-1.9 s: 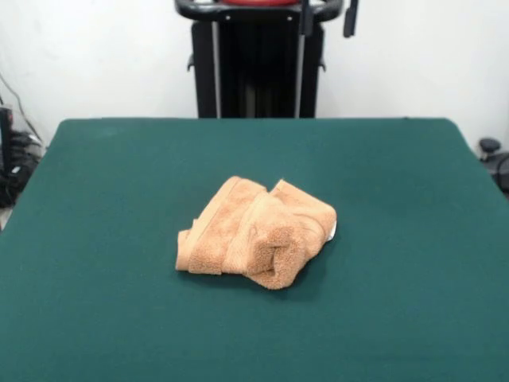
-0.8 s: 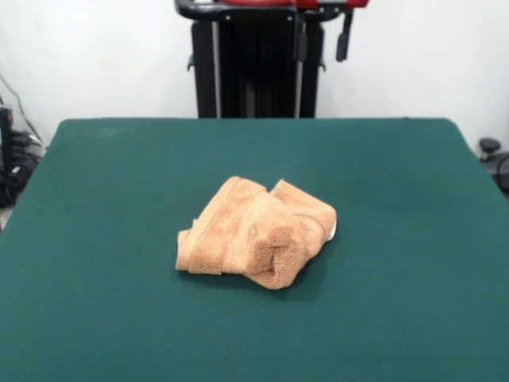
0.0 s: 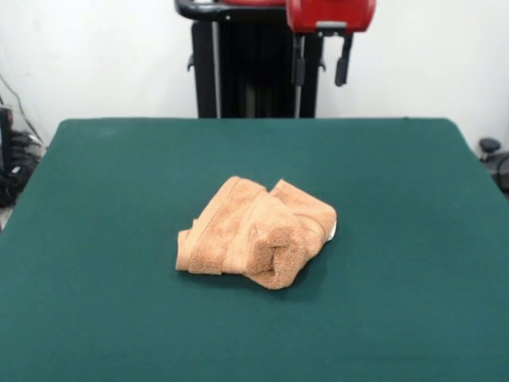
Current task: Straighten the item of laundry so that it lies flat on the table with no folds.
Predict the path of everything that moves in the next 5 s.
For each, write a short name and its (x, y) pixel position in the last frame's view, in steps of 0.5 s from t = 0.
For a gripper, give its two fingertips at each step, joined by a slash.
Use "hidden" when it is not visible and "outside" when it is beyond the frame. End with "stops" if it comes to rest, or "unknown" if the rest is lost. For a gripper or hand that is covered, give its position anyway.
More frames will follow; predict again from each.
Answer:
gripper: (337, 84)/(306, 84) (342, 87)/(310, 86) (344, 100)/(311, 100) (328, 112)/(295, 111) (314, 120)/(282, 118) (298, 134)/(267, 132) (278, 146)/(247, 143) (259, 150)/(228, 146) (239, 146)/(208, 140) (230, 152)/(200, 146) (239, 162)/(210, 156)

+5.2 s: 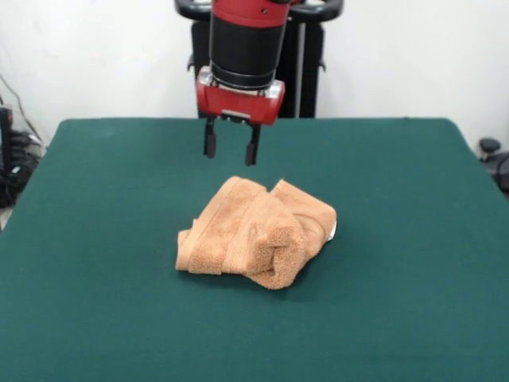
gripper: (245, 164)/(216, 157) (248, 165)/(220, 156) (237, 167)/(214, 154) (233, 179)/(211, 166) (230, 187)/(208, 173) (230, 187)/(208, 173) (231, 187)/(209, 174) (237, 193)/(215, 180) (236, 198)/(213, 185) (233, 206)/(210, 192) (232, 213)/(210, 199)

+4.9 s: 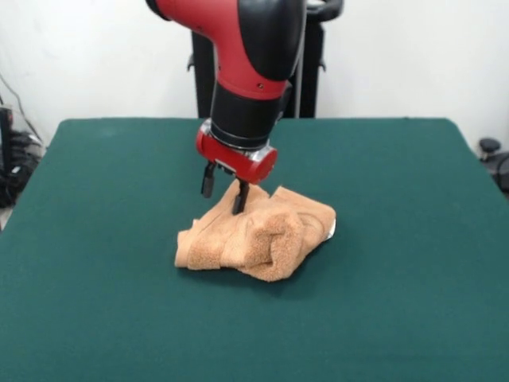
gripper: (232, 213)/(210, 199) (234, 213)/(212, 200) (234, 213)/(212, 200) (232, 213)/(213, 201) (221, 207)/(221, 207) (220, 206)/(220, 206) (226, 209)/(213, 201) (230, 210)/(207, 197) (231, 208)/(208, 194) (235, 191)/(212, 178) (239, 204)/(216, 193)

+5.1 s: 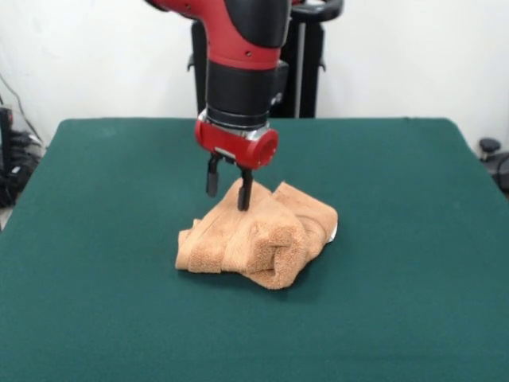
gripper: (239, 207)/(216, 196) (254, 218)/(231, 209) (268, 221)/(244, 214) (268, 220)/(244, 213) (280, 214)/(256, 208) (286, 209)/(262, 203) (293, 206)/(269, 200) (315, 190)/(289, 185) (325, 171)/(299, 167) (315, 167)/(289, 163) (305, 171)/(279, 166)

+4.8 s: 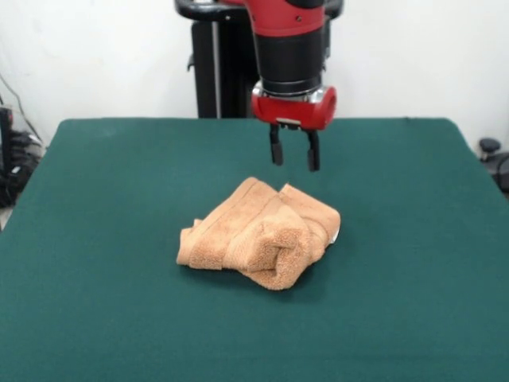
gripper: (313, 169)/(287, 164) (299, 170)/(273, 165) (275, 161)/(250, 155) (255, 164)/(231, 158) (252, 175)/(229, 168) (249, 183)/(226, 177) (244, 185)/(221, 181) (245, 196)/(222, 193) (259, 208)/(236, 205) (259, 208)/(237, 205) (254, 202)/(231, 200)

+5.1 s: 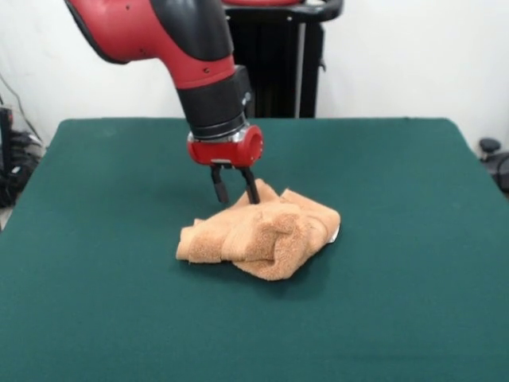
gripper: (254, 203)/(231, 202) (258, 206)/(236, 205) (258, 206)/(236, 205) (259, 206)/(237, 205) (262, 206)/(239, 205) (263, 203)/(240, 203) (263, 203)/(241, 202) (253, 204)/(253, 204) (253, 204)/(253, 204) (257, 197)/(257, 197) (261, 188)/(261, 188)

